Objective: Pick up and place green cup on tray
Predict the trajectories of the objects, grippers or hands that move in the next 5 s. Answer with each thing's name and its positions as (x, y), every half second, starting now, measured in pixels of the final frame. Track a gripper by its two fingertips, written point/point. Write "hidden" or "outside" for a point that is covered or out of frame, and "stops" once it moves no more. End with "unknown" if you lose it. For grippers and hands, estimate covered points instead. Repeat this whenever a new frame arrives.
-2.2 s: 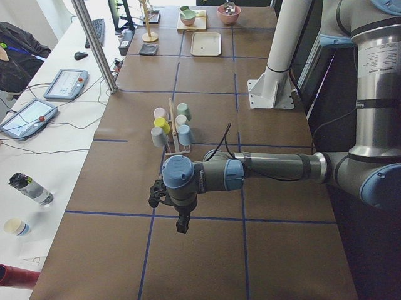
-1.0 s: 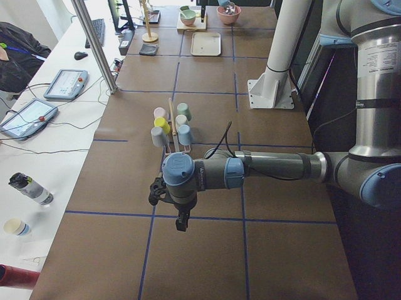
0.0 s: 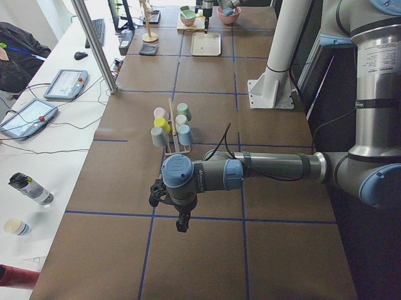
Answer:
cream rectangular tray: (206, 44) (206, 44) (206, 45) (206, 46) (203, 50) (201, 54) (196, 70) (197, 81) (199, 90) stops
robot's right gripper: (207, 33)/(207, 30) (208, 34)/(208, 32) (208, 34)/(208, 34) (208, 34)/(208, 34) (206, 34)/(206, 34) (201, 43)/(201, 43) (198, 58)/(198, 57) (197, 68)/(198, 68) (201, 74)/(201, 74) (201, 75)/(202, 73) (194, 61)/(195, 56)

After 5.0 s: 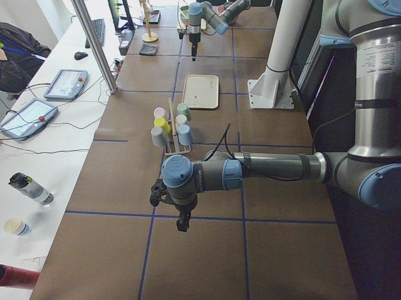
robot's left gripper: (187, 226)/(193, 203) (184, 223)/(191, 200) (177, 220)/(186, 198) (157, 203)/(170, 184) (145, 174)/(161, 159) (143, 129)/(162, 123) (150, 99)/(168, 97) (161, 92)/(178, 99) (170, 91)/(184, 101) (176, 91)/(187, 101) (180, 95)/(191, 105)
robot's right gripper: (193, 60)/(195, 54) (189, 33)/(188, 26) (196, 9)/(193, 2) outside stops

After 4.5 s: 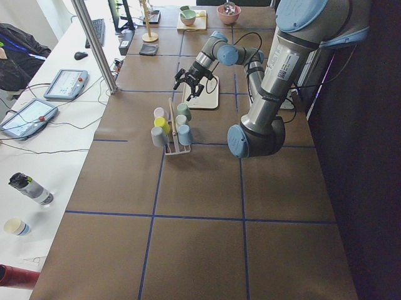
green cup: (184, 112) (184, 112) (184, 112) (184, 112) (184, 112) (184, 112) (184, 111) (183, 108) (183, 106) (183, 101) (185, 93)
robot's left gripper: (175, 91)/(187, 101) (180, 94)/(191, 105) (179, 100)/(190, 110) (177, 104)/(187, 113) (176, 109)/(187, 119) (178, 112)/(189, 121) (178, 113)/(189, 122) (178, 114)/(186, 121) (177, 110)/(185, 117) (178, 101)/(186, 109) (177, 89)/(186, 97)

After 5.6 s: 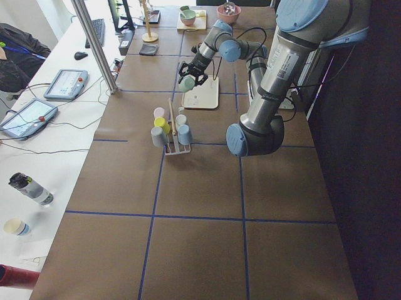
green cup: (187, 84) (190, 76) (193, 69) (195, 72) (196, 77) (197, 82) (196, 83) (197, 85) (197, 86) stops
robot's left gripper: (179, 84)/(190, 90) (182, 74)/(192, 76) (184, 66)/(193, 64) (187, 75)/(195, 71) (190, 81)/(198, 77) (190, 82)/(199, 77) (191, 82)/(200, 77) (192, 84)/(201, 79) (192, 85)/(201, 80) (191, 83)/(202, 77) (189, 75)/(201, 70)

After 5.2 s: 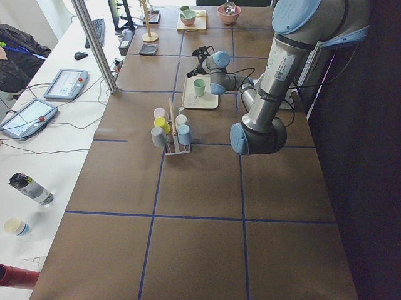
robot's left gripper: (189, 75)/(200, 70) (181, 78)/(194, 75) (172, 86)/(187, 85) (155, 114)/(171, 108) (160, 176)/(169, 157) (188, 217)/(191, 196) (190, 222)/(193, 200) stops

